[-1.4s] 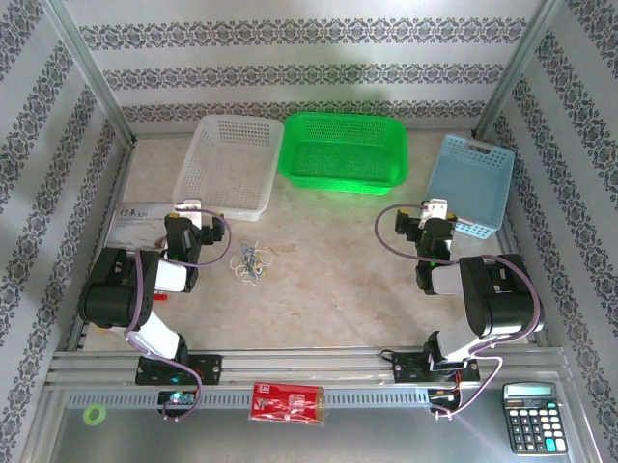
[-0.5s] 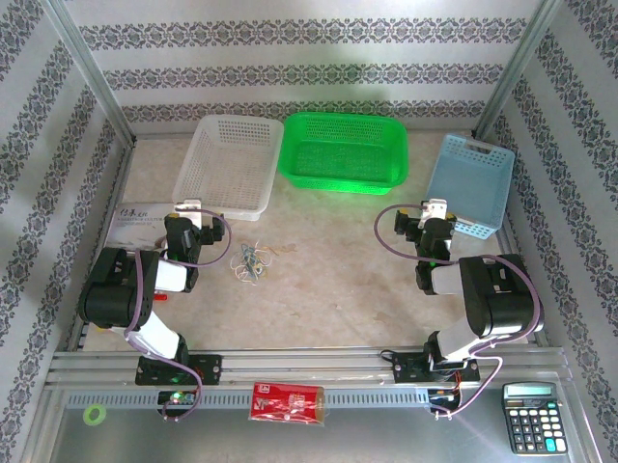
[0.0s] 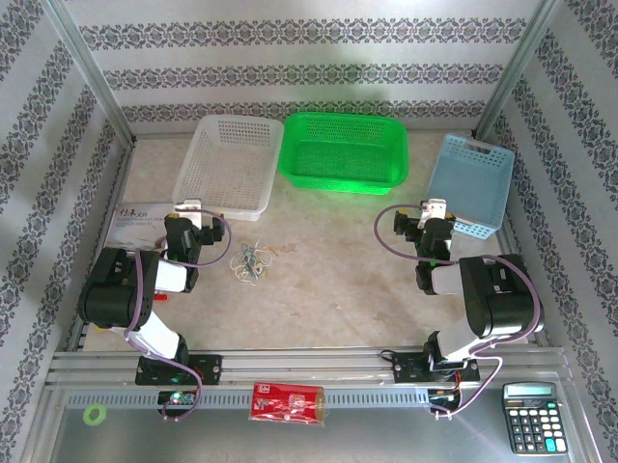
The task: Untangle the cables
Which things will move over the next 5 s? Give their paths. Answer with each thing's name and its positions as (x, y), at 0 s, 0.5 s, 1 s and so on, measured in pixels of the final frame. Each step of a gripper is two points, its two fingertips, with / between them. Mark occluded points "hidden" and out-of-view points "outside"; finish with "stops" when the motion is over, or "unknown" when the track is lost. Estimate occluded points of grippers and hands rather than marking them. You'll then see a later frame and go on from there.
multicoloured cable bundle: (251, 262) (251, 262) (251, 262) (251, 262) (251, 262) (251, 262) (251, 262) (252, 262) (278, 258) (305, 253) (314, 251)
thin yellow cable: (256, 264) (256, 264) (256, 264) (256, 264) (256, 264) (256, 264) (256, 264) (258, 264) (283, 255) (310, 245) (322, 238)
thin white cable: (248, 267) (248, 267) (248, 267) (248, 267) (248, 267) (248, 267) (248, 267) (249, 267) (276, 263) (304, 258) (313, 256)
robot's left gripper: (182, 214)/(215, 214) (165, 208)/(200, 204) (156, 201)/(192, 192) (186, 228)/(215, 217) (203, 245)/(230, 234) (208, 250)/(235, 237) (210, 246)/(237, 234) (211, 245)/(237, 232) (219, 241)/(245, 230) (255, 236)/(284, 237) (288, 232)/(317, 244)
robot's right gripper: (406, 210)/(439, 213) (419, 191)/(453, 201) (396, 189)/(412, 197) (329, 241)/(350, 241) (295, 243)/(319, 240) (277, 247)/(297, 244) (270, 243)/(287, 239) (278, 242)/(279, 242) (301, 218)/(301, 218) (319, 201)/(319, 201) (320, 202)/(321, 202)

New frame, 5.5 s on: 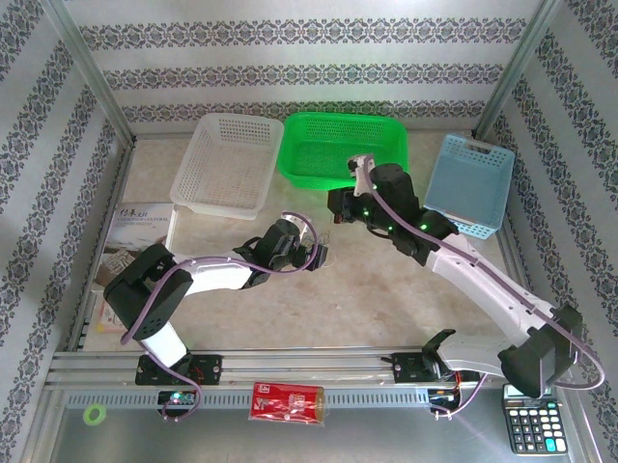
light blue plastic basket: (469, 186) (469, 186) (469, 186) (469, 186) (469, 186) (469, 186) (461, 198) (451, 207) stops
thin yellow cable: (329, 232) (368, 209) (407, 186) (437, 176) hidden hidden hidden hidden (430, 193) (436, 212) (436, 212)
robot's left gripper: (295, 238)/(322, 249) (295, 237)/(323, 249) (299, 227)/(328, 238) (296, 216)/(325, 227) (286, 211)/(315, 222) (284, 211)/(313, 223) (279, 215)/(308, 225) (278, 215)/(306, 224) (277, 216)/(306, 224) (276, 217)/(305, 225) (271, 229)/(301, 237)
robot's right gripper: (328, 195)/(328, 195) (367, 159)/(368, 159) (434, 136)/(434, 136) (480, 148)/(480, 148) (476, 168)/(476, 168) (445, 197)/(445, 197) (430, 216)/(430, 216) (432, 225)/(432, 225) (451, 183)/(451, 183) (447, 173)/(462, 184) (407, 180)/(424, 189)

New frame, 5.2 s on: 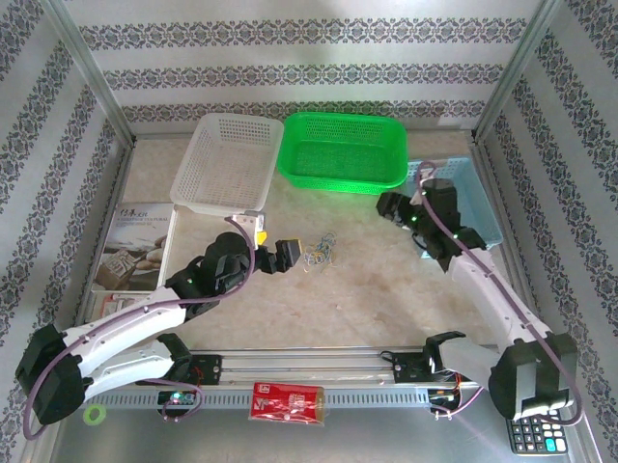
robot's left gripper: (268, 235)/(298, 241) (264, 245)/(294, 246) (262, 251)/(293, 251) (253, 250)/(284, 246) (249, 249)/(281, 246) (262, 255)/(293, 253) (281, 252)/(305, 253) (300, 254)/(314, 257) (309, 257)/(317, 259) (314, 261)/(314, 261) (324, 242)/(324, 242)
robot's right gripper: (382, 200)/(400, 206) (331, 248)/(348, 248) (320, 255)/(332, 254) (305, 255)/(320, 254) (323, 252)/(323, 252) (326, 247)/(327, 247) (334, 250)/(335, 250) (340, 252)/(341, 252) stops

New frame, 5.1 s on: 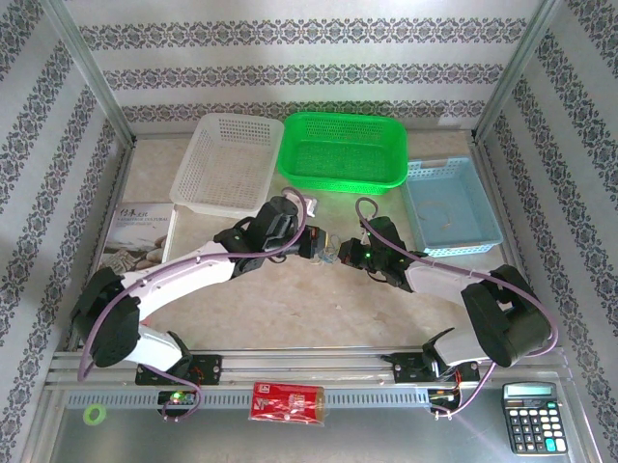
multicoloured cable bundle: (328, 251) (330, 268) (324, 263) (323, 267) (325, 266) (327, 266) (329, 265) (331, 265) (331, 265) (331, 265) (328, 261)
thin white cable: (324, 254) (329, 269) (323, 266) (322, 269) (324, 268) (325, 266) (327, 265) (328, 264) (328, 264) (328, 264) (322, 253)
robot's left gripper: (326, 238)/(327, 239) (329, 239)/(329, 240) (328, 238)/(328, 238) (326, 238)/(327, 238) (325, 242)/(326, 242) (312, 247)/(327, 249) (300, 238)/(318, 240) (293, 251)/(312, 252) (297, 250)/(315, 252) (299, 257)/(311, 259) (306, 245)/(306, 245)
robot's right gripper: (340, 251)/(340, 251) (337, 240)/(351, 244) (345, 235)/(358, 238) (330, 250)/(346, 252) (331, 249)/(336, 250) (333, 244)/(333, 244) (334, 245)/(334, 245) (335, 246)/(335, 246) stops

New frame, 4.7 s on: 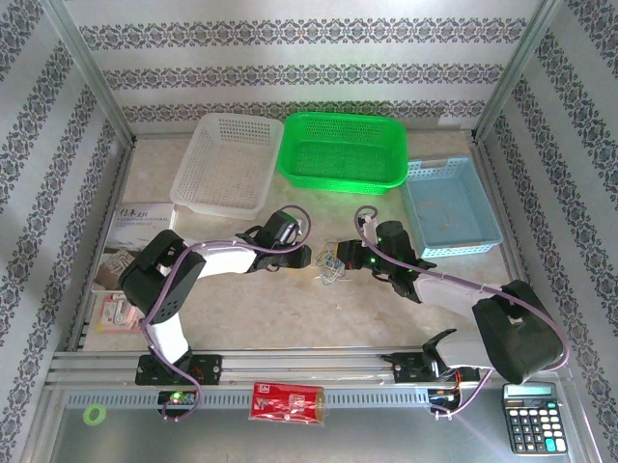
multicoloured cable bundle: (331, 265) (325, 258) (319, 258) stops
thin white cable: (328, 264) (318, 245) (314, 247) stops
robot's left gripper: (302, 257)/(308, 257) (305, 224)/(305, 224) (300, 229)/(300, 229) (301, 227)/(301, 227) (301, 227)/(301, 227) (301, 228)/(301, 228) (301, 229)/(301, 229) (290, 229)/(308, 231) (299, 246)/(308, 246) (315, 248)/(322, 247) (318, 245)/(323, 244)
robot's right gripper: (336, 247)/(336, 247) (340, 253)/(340, 253) (336, 252)/(347, 253) (338, 242)/(352, 241) (320, 238)/(338, 234) (313, 242)/(326, 238) (327, 236)/(327, 236) (326, 238)/(326, 238) (322, 237)/(322, 237) stops

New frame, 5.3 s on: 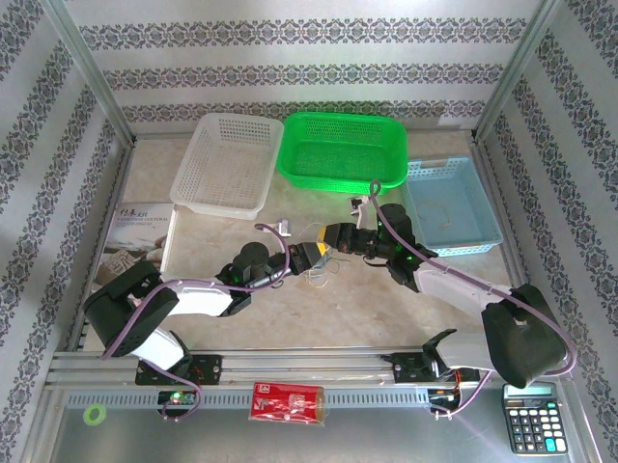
multicoloured cable bundle: (316, 262) (316, 262) (315, 263) (315, 261) (321, 248) (330, 231) (325, 242) (322, 258) (320, 251) (320, 246) (323, 254)
thin white cable: (316, 251) (315, 251) (320, 251) (320, 242) (326, 222) (332, 198) (330, 200) (329, 204) (332, 189) (332, 161) (328, 150)
robot's left gripper: (320, 248)/(324, 247) (324, 241)/(324, 241) (328, 216)/(328, 216) (331, 208)/(331, 208) (335, 182)/(335, 182) (336, 148)/(337, 148) (332, 166)/(332, 166) (333, 164)/(333, 164) (337, 155)/(337, 155) (333, 106)/(333, 106) (317, 79)/(317, 79)
robot's right gripper: (319, 233)/(319, 233) (321, 227)/(326, 229) (334, 236)/(346, 238) (315, 248)/(331, 247) (317, 243)/(328, 244) (319, 242)/(330, 245) (322, 246)/(339, 247) (321, 239)/(340, 235) (322, 232)/(328, 231) (328, 242)/(337, 242) (325, 245)/(341, 247)

